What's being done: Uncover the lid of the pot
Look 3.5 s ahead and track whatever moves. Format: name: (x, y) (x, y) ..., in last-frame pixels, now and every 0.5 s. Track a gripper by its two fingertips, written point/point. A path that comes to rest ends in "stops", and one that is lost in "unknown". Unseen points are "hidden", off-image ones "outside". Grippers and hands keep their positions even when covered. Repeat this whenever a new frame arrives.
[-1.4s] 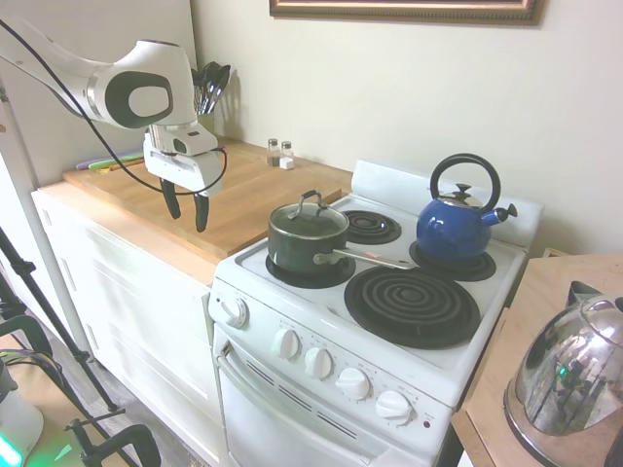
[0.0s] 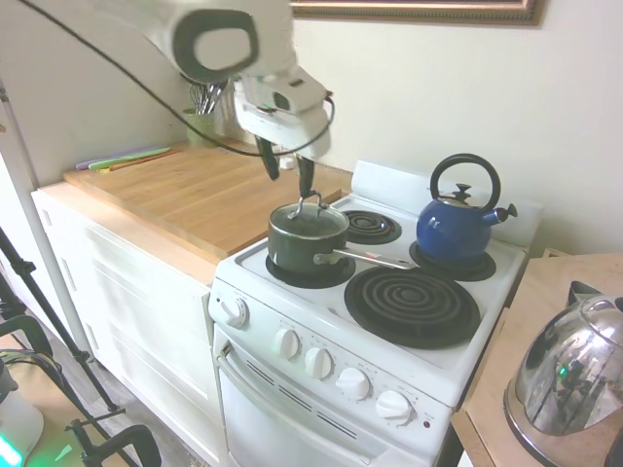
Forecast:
glass pot lid: (309, 218) (309, 218) (309, 218) (309, 218) (276, 188) (244, 163) (246, 182) (249, 202)
robot gripper: (274, 180)/(305, 197) (292, 187)/(314, 199) (306, 196)/(315, 202) (311, 199)/(317, 203) (276, 171)/(283, 174) (242, 146)/(249, 148) (244, 167)/(251, 169) (247, 188)/(253, 189)

